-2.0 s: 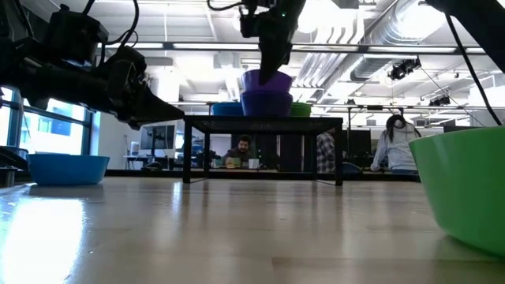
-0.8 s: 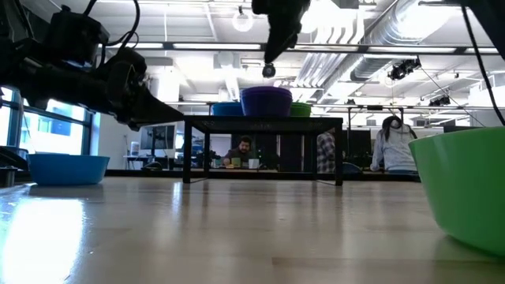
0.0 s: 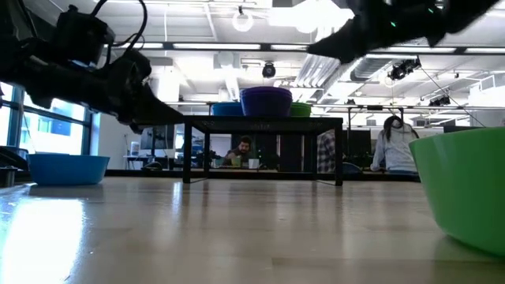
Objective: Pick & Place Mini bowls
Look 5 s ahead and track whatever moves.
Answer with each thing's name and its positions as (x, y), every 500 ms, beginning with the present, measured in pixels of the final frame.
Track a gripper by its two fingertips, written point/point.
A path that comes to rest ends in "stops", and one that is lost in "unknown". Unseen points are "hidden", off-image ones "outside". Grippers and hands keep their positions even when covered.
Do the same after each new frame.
blue mini bowl: (69, 169) (69, 169) (69, 169) (68, 169) (67, 169) (62, 169) (105, 119) (170, 53) (222, 64) (231, 92) (233, 95)
robot's left gripper: (185, 119)/(185, 119) (200, 127)/(200, 127) (130, 152)/(130, 152) (95, 163)/(102, 162) (86, 148)/(94, 150) (53, 177)/(55, 179) (108, 129)/(108, 129) (182, 52)/(182, 52) (229, 66)/(229, 66) (234, 98)/(234, 98) (235, 101)/(235, 101)
robot's right gripper: (305, 49)/(305, 49) (329, 67)/(329, 67) (331, 72)/(331, 72) stops

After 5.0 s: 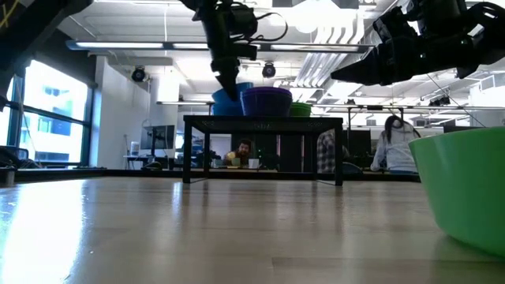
blue mini bowl: (233, 95) (230, 104) (228, 103) (226, 98) (226, 108) stops
robot's left gripper: (235, 101)/(235, 101) (231, 110)/(231, 110) (231, 109)/(230, 110) (229, 101)/(228, 103) (230, 92)/(229, 93) (228, 93)/(228, 93) (249, 69)/(249, 69) (243, 83)/(243, 83) (220, 70)/(220, 70) (143, 70)/(136, 59) (53, 129)/(12, 112)

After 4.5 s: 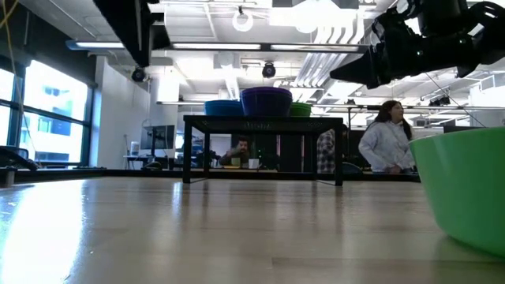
purple mini bowl: hidden hidden hidden hidden (12, 149) (125, 159) (239, 168) (258, 174) stops
robot's left gripper: (143, 70)/(136, 59) (53, 129)/(12, 112) outside outside (15, 147)/(13, 146) (227, 138)/(227, 138) (236, 167)/(238, 166) (240, 126)/(242, 124) (219, 88)/(219, 88) (183, 89)/(183, 89) (183, 87)/(183, 87)
robot's right gripper: (330, 74)/(330, 74) (329, 76)/(329, 76) (329, 77)/(329, 77) (329, 78)/(329, 78) (329, 78)/(329, 78) (329, 78)/(329, 78) (329, 78)/(329, 78) (329, 79)/(329, 79) (326, 77)/(326, 77) (310, 82)/(309, 83) (304, 152)/(294, 148)

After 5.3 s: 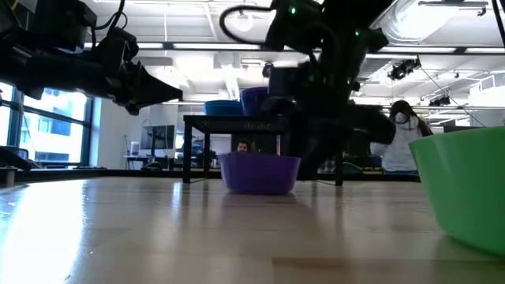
purple mini bowl: (260, 174) (274, 174) (275, 86) (274, 51) (270, 80) (270, 89) (268, 95) stops
robot's right gripper: (299, 178)/(287, 172) (292, 182)/(291, 181) (290, 90)/(290, 90) (268, 44)/(268, 44) (269, 84)/(269, 84) (269, 82)/(268, 83) (274, 69)/(272, 71) (292, 64)/(292, 64) (410, 86)/(410, 87) (498, 145)/(491, 149) outside

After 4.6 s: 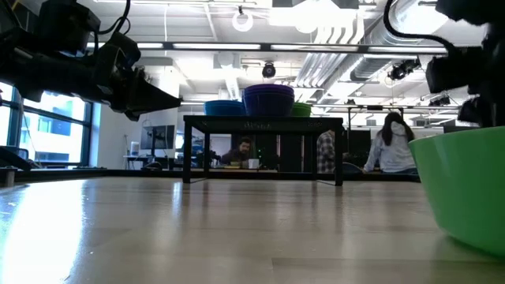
blue mini bowl: hidden hidden (280, 148) (246, 153) (239, 168) (236, 174) (236, 174) (234, 174) (226, 173) (217, 163) (213, 111)
robot's left gripper: (180, 102)/(180, 102) (180, 102)/(180, 102) (180, 102)/(180, 102) (180, 102)/(180, 102) (180, 102)/(180, 102) (186, 107)/(186, 107) (209, 118)/(209, 118) (204, 146)/(212, 141) (198, 171)/(208, 166) (202, 169)/(203, 169) (202, 113)/(202, 113)
robot's right gripper: (503, 152)/(495, 158) (490, 168)/(489, 168) (332, 125)/(332, 125) (265, 151)/(265, 152) (255, 157)/(259, 158) (260, 119)/(260, 119) (301, 101)/(301, 101) (316, 96)/(316, 96) stops

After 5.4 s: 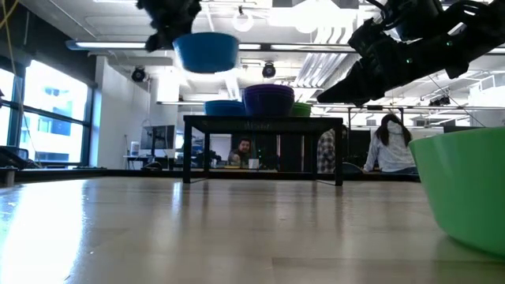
blue mini bowl: (206, 52) (218, 70) (221, 82) (225, 93) (228, 104) stops
robot's left gripper: (199, 63)/(199, 63) (207, 73)/(208, 73) (218, 96)/(218, 96) (216, 102)/(217, 101) (217, 103)/(219, 103) (211, 101)/(220, 97) (233, 82)/(234, 81) (225, 73)/(225, 73) (222, 75)/(222, 75) (220, 76)/(220, 76) (219, 77)/(219, 77)
robot's right gripper: (318, 99)/(318, 99) (317, 98)/(317, 98) (317, 97)/(317, 97) (317, 97)/(317, 97) (317, 97)/(317, 97) (317, 97)/(317, 97) (317, 98)/(317, 98) (329, 110)/(328, 111) (392, 108)/(388, 110) (459, 116)/(442, 130) (469, 142)/(450, 157)

